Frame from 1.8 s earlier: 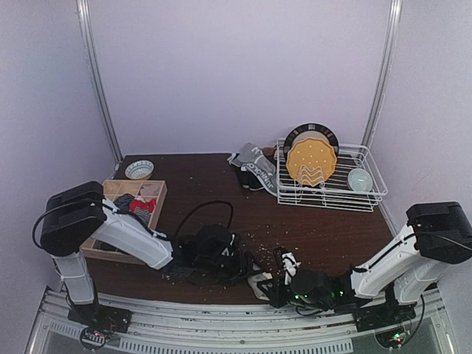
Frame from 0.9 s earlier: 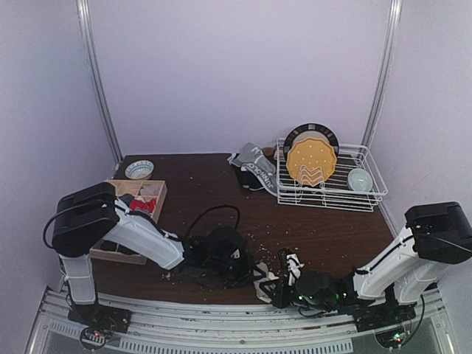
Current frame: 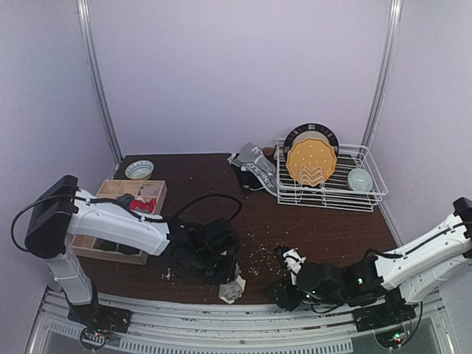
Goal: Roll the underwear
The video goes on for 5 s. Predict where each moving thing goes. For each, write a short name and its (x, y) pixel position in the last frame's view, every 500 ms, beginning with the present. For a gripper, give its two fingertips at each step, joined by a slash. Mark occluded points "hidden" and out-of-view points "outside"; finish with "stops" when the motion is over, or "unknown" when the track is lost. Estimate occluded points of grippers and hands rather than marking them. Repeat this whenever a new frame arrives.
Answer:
light grey rolled underwear: (232, 285) (229, 282) (226, 280) (224, 277) (225, 277) (222, 276) (208, 259) (148, 218) (119, 214) (112, 221) (113, 222)
left gripper: (232, 282)/(235, 277) (229, 285)/(234, 280) (227, 288)/(232, 283) (225, 290)/(231, 285) (229, 280)/(234, 277) (224, 282)/(229, 278) (210, 267)/(213, 263) (147, 220)/(151, 215) (117, 213)/(122, 209) (110, 220)/(116, 217) (111, 223)/(117, 221)
right gripper: (265, 294)/(263, 289) (254, 294)/(252, 289) (243, 293)/(240, 288) (231, 293)/(229, 288) (230, 293)/(228, 288) (232, 294)/(229, 290) (235, 287)/(233, 282) (255, 272)/(253, 267) (257, 273)/(256, 268) (258, 271)/(257, 267) (263, 269)/(262, 265)

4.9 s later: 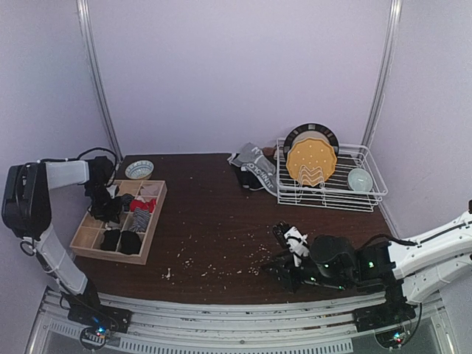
light grey rolled underwear: (113, 222) (113, 222) (114, 223) hidden hidden hidden hidden (151, 220) stops
wooden compartment box with rolled clothes: (120, 221) (120, 221) (120, 221) (122, 221) (143, 220) (153, 219) stops
left gripper: (111, 223)/(117, 221) (112, 224)/(118, 222) (112, 225)/(119, 224) (115, 226)/(121, 224) (139, 226)/(146, 224) (150, 226)/(156, 223) stops

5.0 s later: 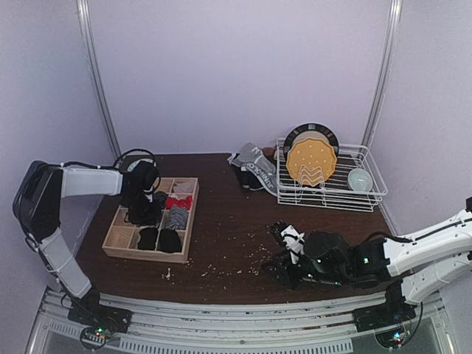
light grey rolled underwear: (152, 219) (152, 218) (152, 217) (152, 217) (148, 216) (124, 213) (120, 211) stops
wooden compartment box with rolled clothes: (153, 219) (153, 219) (153, 219) (152, 219) (148, 219) (127, 217) stops
black underwear with white trim: (249, 176) (249, 176) (249, 176) (249, 176) (249, 176) (249, 176) (249, 176) (245, 176) (230, 178) (214, 180) (201, 213)
grey underwear with lettered waistband: (257, 167) (257, 167) (257, 167) (257, 167) (257, 167) (257, 167) (257, 167) (255, 169) (251, 177) (246, 186) (232, 192)
left gripper: (149, 225)/(156, 223) (151, 214)/(156, 210) (159, 205)/(161, 199) (190, 215)/(193, 211) (205, 228)/(210, 224) (171, 206)/(176, 201) (187, 173)/(190, 166) (229, 160)/(230, 155) (227, 163)/(229, 159) (226, 166)/(227, 163) (212, 198)/(214, 194)
right gripper: (263, 268)/(261, 264) (265, 259)/(264, 255) (272, 244)/(271, 239) (304, 216)/(304, 211) (332, 206)/(333, 199) (332, 199)/(334, 193) (324, 187)/(326, 181) (317, 186)/(318, 180) (320, 192)/(321, 187) (323, 199)/(323, 194) (283, 225)/(283, 220)

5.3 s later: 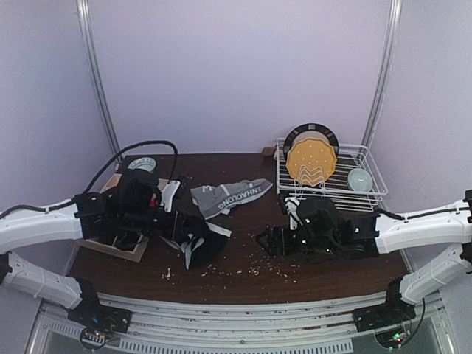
black underwear with white trim: (201, 243) (254, 260) (255, 263) (255, 265) (254, 268) (258, 268) (282, 264) (305, 218) (279, 228) (261, 241) (281, 251)
left gripper: (203, 231)/(204, 227) (247, 252)/(252, 242) (226, 263)/(231, 255) (228, 272)/(231, 267) (217, 284)/(220, 277) (204, 281)/(207, 275) (230, 271)/(233, 267) (233, 242)/(234, 239) (199, 229)/(200, 225) (196, 240)/(197, 236) (206, 249)/(208, 245)
right gripper: (257, 240)/(256, 236) (287, 237)/(286, 232) (277, 261)/(276, 254) (264, 274)/(263, 266) (238, 289)/(235, 282) (247, 282)/(245, 277) (288, 253)/(287, 249) (310, 178)/(309, 174) (295, 186)/(294, 182) (293, 214)/(292, 210) (271, 237)/(269, 230)

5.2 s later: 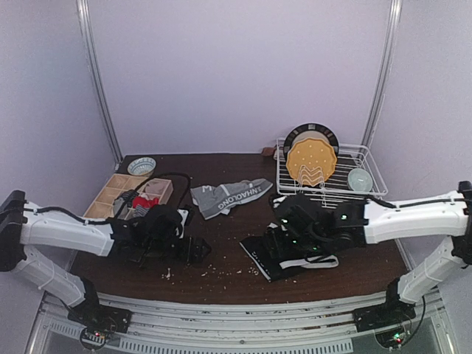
black underwear with white trim: (288, 254) (288, 254) (289, 255) (287, 256) (259, 256) (231, 252) (228, 253) (225, 252) (236, 269) (232, 274) (232, 274)
left gripper: (209, 251)/(211, 248) (244, 241)/(247, 234) (247, 242)/(251, 236) (246, 243)/(249, 240) (222, 250)/(224, 246) (198, 242)/(200, 238) (191, 237)/(192, 233) (186, 236)/(187, 232) (184, 261)/(186, 257) (178, 271)/(180, 268) (179, 272)/(180, 268)
right gripper: (264, 243)/(263, 236) (258, 243)/(256, 236) (266, 245)/(264, 238) (274, 247)/(272, 241) (270, 252)/(268, 245) (245, 259)/(243, 252) (222, 250)/(220, 243) (253, 249)/(251, 244) (285, 287)/(285, 282) (282, 286)/(281, 282) (275, 291)/(274, 287)

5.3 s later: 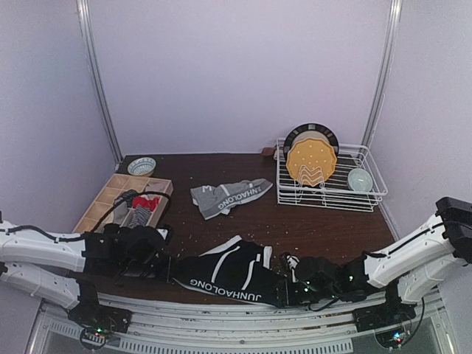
black underwear with white trim: (232, 274) (231, 225) (245, 254) (245, 240) (246, 206) (242, 249) (242, 249) (242, 250) (248, 257) stops
left gripper: (179, 272)/(181, 268) (181, 197)/(181, 193) (193, 258)/(194, 254) (203, 232)/(205, 228) (206, 188)/(208, 185) (191, 260)/(193, 256) (195, 257)/(198, 248) (207, 268)/(210, 261) (209, 267)/(212, 262) (209, 264)/(212, 260) (209, 263)/(212, 258)
right gripper: (271, 294)/(270, 290) (284, 199)/(283, 195) (296, 269)/(296, 265) (292, 242)/(291, 238) (292, 207)/(291, 204) (296, 264)/(295, 259) (293, 258)/(292, 251) (290, 264)/(290, 258) (288, 283)/(287, 277) (280, 283)/(279, 277) (276, 284)/(274, 277)

